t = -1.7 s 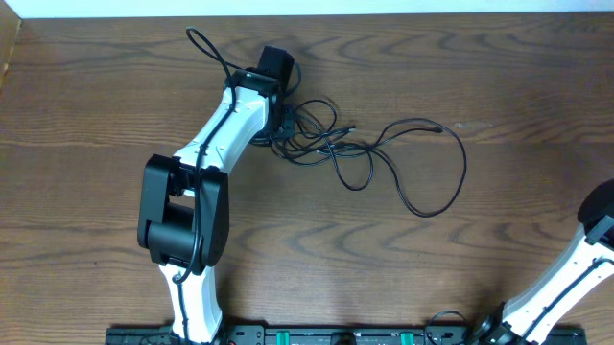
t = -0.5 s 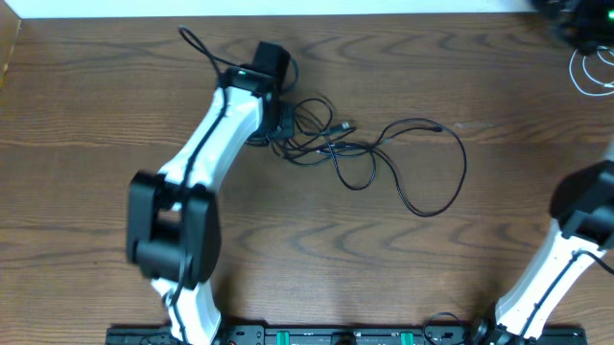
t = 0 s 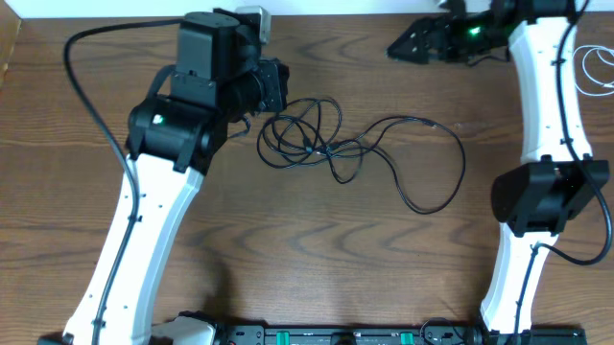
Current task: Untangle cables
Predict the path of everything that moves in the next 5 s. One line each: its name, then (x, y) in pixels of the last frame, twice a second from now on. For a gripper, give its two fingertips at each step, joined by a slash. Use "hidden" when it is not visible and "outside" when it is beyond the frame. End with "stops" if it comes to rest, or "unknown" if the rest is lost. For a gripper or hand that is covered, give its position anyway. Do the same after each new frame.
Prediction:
long black cable: (382, 158) (382, 158) (382, 158) (382, 158) (382, 158) (382, 158) (380, 159) (376, 162) (372, 164) stops
short black cable: (304, 137) (304, 137) (304, 137) (304, 137) (304, 137) (304, 137) (299, 138) (288, 141) (276, 144) (268, 146) (268, 148)
robot's left gripper: (280, 70)/(287, 70) (281, 92)/(288, 92) (320, 136)/(338, 136) (347, 154)/(374, 164) (343, 162)/(366, 172) (348, 172)/(367, 180) (350, 142)/(352, 142) (324, 60)/(326, 61) (255, 26)/(258, 26) (244, 24)/(247, 24) (247, 44)/(250, 43)
robot's right gripper: (389, 54)/(417, 54) (378, 71)/(416, 67) (397, 71)/(437, 70) (398, 73)/(439, 72) (398, 73)/(439, 73) (398, 73)/(439, 73) (398, 73)/(438, 72) (378, 72)/(417, 70) (342, 94)/(369, 84) (318, 124)/(337, 109) (305, 133)/(318, 117)

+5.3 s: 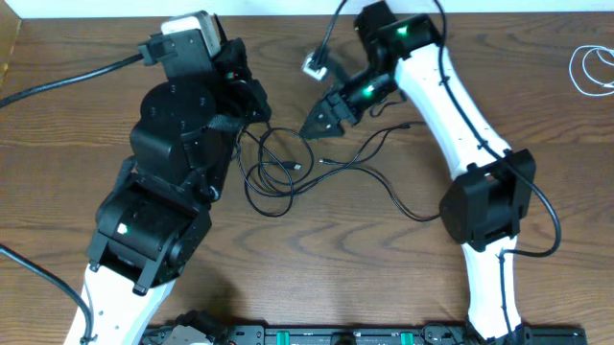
long black cable: (369, 166) (369, 164) (411, 145) (452, 137) (457, 143) (458, 147) (455, 146) stops
short black cable: (268, 149) (268, 134) (293, 104) (298, 92) (283, 102) (287, 117) (307, 142) (328, 167) (336, 177) stops
robot's left gripper: (237, 43)/(240, 43) (221, 47)/(224, 46) (113, 44)/(116, 43) (59, 52)/(61, 51) (15, 72)/(17, 70) (32, 98)/(36, 94) (97, 113)/(118, 100) (220, 103)/(243, 99) (333, 100)/(351, 103) (376, 123)/(391, 128) (399, 137)/(415, 142)
robot's right gripper: (301, 137)/(311, 122) (297, 152)/(297, 152) (403, 105)/(403, 105) (456, 97)/(456, 97) (441, 111)/(441, 111) (439, 110)/(439, 110) (416, 87)/(416, 87) (414, 84)/(414, 84) (416, 88)/(416, 88) stops

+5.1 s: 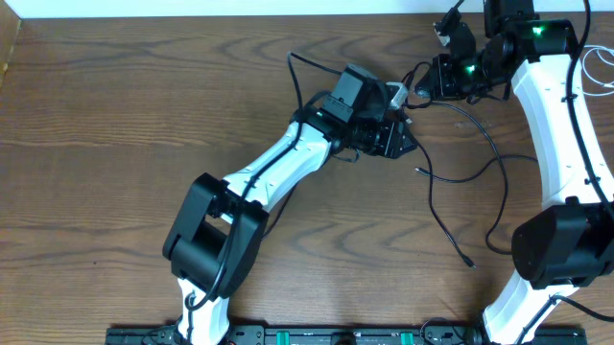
long black cable: (451, 146) (451, 146) (453, 145) (452, 142) (436, 142) (420, 142) (419, 150) (418, 158) (406, 174) (399, 181) (408, 170)
short black cable: (336, 177) (336, 177) (337, 177) (329, 168) (311, 132) (293, 96) (235, 106) (177, 116) (177, 120) (200, 137) (201, 172)
robot's left gripper: (399, 139)/(416, 144) (384, 123)/(403, 126) (393, 124)/(413, 128) (374, 116)/(376, 116) (338, 103)/(340, 103) (242, 69)/(244, 69) (177, 44)/(179, 44) (96, 38)/(98, 37) (141, 31)/(143, 31) (153, 43)/(154, 43) (185, 94)/(187, 93)
robot's right gripper: (418, 90)/(418, 90) (418, 90)/(418, 90) (418, 91)/(418, 91) (428, 84)/(428, 84) (435, 77)/(435, 77) (435, 99)/(435, 99) (456, 116)/(456, 116) (445, 125)/(445, 125) (360, 135)/(360, 135) (354, 139)/(354, 139) (419, 109)/(419, 109)

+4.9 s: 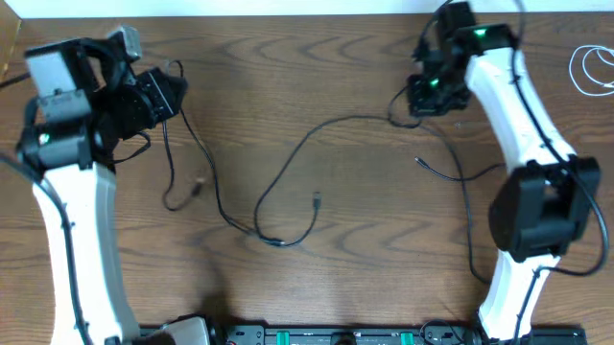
long black cable: (408, 171) (408, 169) (408, 153) (423, 124) (416, 131) (411, 141) (405, 151) stops
short black cable: (197, 171) (217, 180) (216, 165) (250, 134) (253, 141) (253, 146) (253, 150) stops
robot's left gripper: (183, 84)/(185, 84) (183, 117)/(205, 106) (187, 119)/(226, 105) (200, 101)/(240, 93) (266, 82)/(300, 86) (301, 67)/(320, 83) (324, 74)/(326, 98) (349, 81)/(352, 103) (341, 69)/(353, 90) (335, 61)/(347, 85) (352, 68)/(359, 95)
robot's right gripper: (411, 113)/(411, 113) (410, 109)/(410, 109) (397, 54)/(397, 54) (431, 24)/(431, 24) (406, 68)/(406, 68) (366, 109)/(366, 109) (355, 107)/(355, 107) stops

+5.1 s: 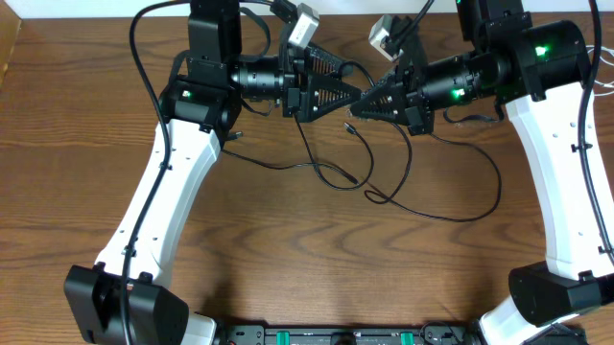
long black cable: (404, 153) (396, 152) (390, 151) (388, 149) (386, 150) (385, 151) (385, 151) (384, 152) (386, 152) (392, 150) (396, 146)
short black cable: (253, 151) (254, 154) (254, 156) (254, 156) (254, 157) (254, 158) (254, 158) (254, 158) (255, 159) (258, 161) (261, 164)
robot's left gripper: (353, 71)/(359, 94) (358, 82)/(358, 83) (354, 74)/(355, 74) (347, 69)/(348, 69) (331, 75)/(332, 74) (330, 76)/(331, 75) (330, 76)/(331, 76) (328, 72)/(329, 72) (325, 71)/(326, 70) (333, 76)/(334, 75) (311, 69)/(312, 68)
robot's right gripper: (354, 109)/(354, 109) (371, 97)/(371, 97) (382, 89)/(401, 73) (375, 82)/(400, 72) (365, 84)/(387, 80) (350, 92)/(372, 87) (350, 95)/(363, 94) (371, 83)/(383, 82) (365, 75)/(383, 69) (350, 71)/(372, 68) (400, 70)/(421, 75)

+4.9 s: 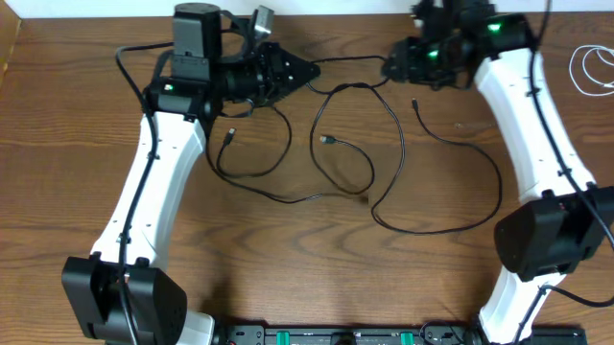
long black cable: (396, 147) (395, 146) (384, 155) (384, 154) (383, 147) (382, 140) (385, 133) (391, 137) (392, 139) (386, 137) (386, 148)
robot's left gripper: (316, 70)/(316, 69) (303, 64)/(304, 63) (298, 62)/(299, 61) (296, 58)/(297, 57) (287, 54)/(288, 53) (274, 50)/(275, 49) (276, 64)/(276, 63) (302, 81)/(303, 81) (318, 74)/(319, 73) (323, 54)/(323, 53) (323, 44)/(324, 43)
robot's right gripper: (388, 70)/(409, 74) (447, 67)/(470, 74) (475, 71)/(499, 79) (368, 115)/(385, 104) (343, 162)/(360, 142) (364, 148)/(364, 148) (383, 60)/(383, 60) (378, 44)/(378, 44) (369, 44)/(369, 44) (347, 56)/(347, 56) (320, 74)/(355, 56)

